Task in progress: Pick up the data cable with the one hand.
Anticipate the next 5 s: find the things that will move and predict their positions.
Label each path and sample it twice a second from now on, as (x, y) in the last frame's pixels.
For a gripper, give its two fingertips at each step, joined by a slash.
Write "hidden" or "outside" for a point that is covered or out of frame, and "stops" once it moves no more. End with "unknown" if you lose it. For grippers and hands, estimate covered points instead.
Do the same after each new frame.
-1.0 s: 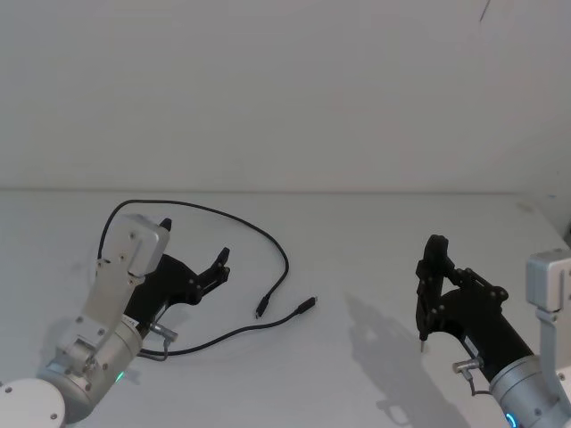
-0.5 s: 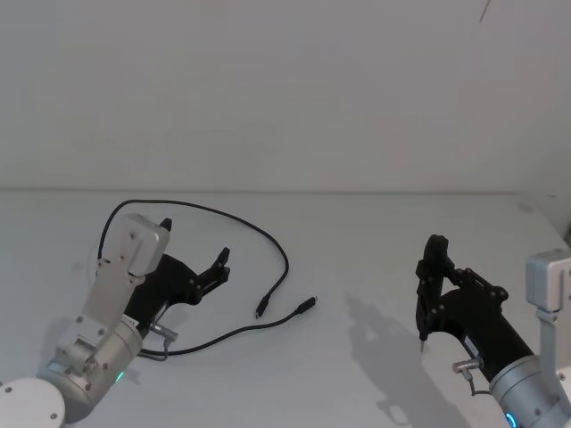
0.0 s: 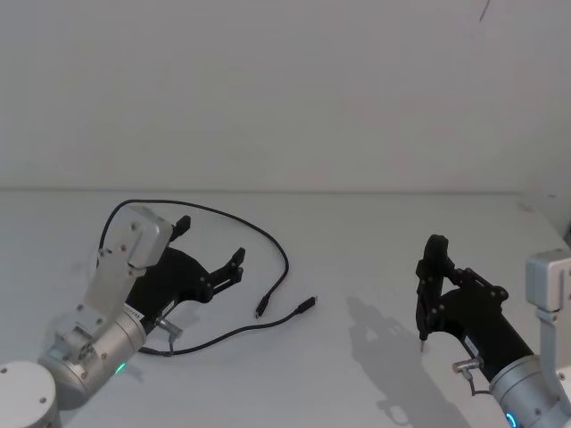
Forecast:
left gripper: (187, 218)/(242, 250) (212, 222)/(260, 258) (227, 242)/(262, 282) (228, 268)/(252, 309) (235, 282)/(252, 325) (239, 289)/(255, 336) (244, 292)/(262, 341) (250, 296)/(269, 341) (253, 306)/(269, 342) (252, 323)/(258, 341) (250, 320)/(250, 326)

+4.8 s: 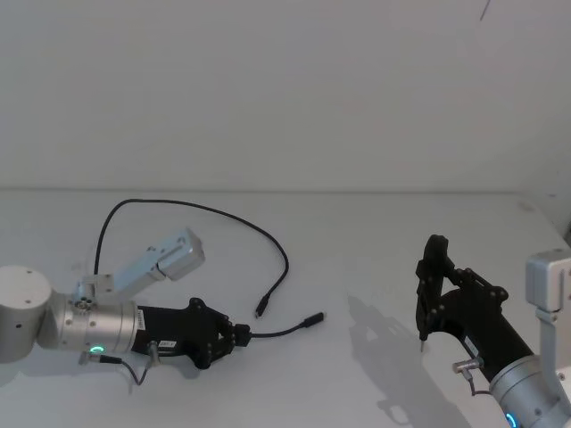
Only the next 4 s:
black data cable: (197, 282) (198, 271) (205, 276) (211, 279) stops
black test pen: (430, 287) (430, 287) (430, 286) (424, 280) (401, 256) (377, 232) (371, 224) (374, 216) (375, 216)
left gripper: (249, 333)/(249, 338) (251, 302)/(251, 308) (255, 305)/(255, 310) (258, 307)/(258, 312) (259, 307)/(259, 313) (260, 308)/(260, 313) stops
right gripper: (422, 265)/(440, 257) (422, 265)/(440, 257) (422, 263)/(439, 255) (417, 257)/(435, 249) (395, 232)/(414, 226) (374, 206)/(393, 202) (368, 199)/(387, 196) (370, 191)/(389, 188) (371, 191)/(390, 187)

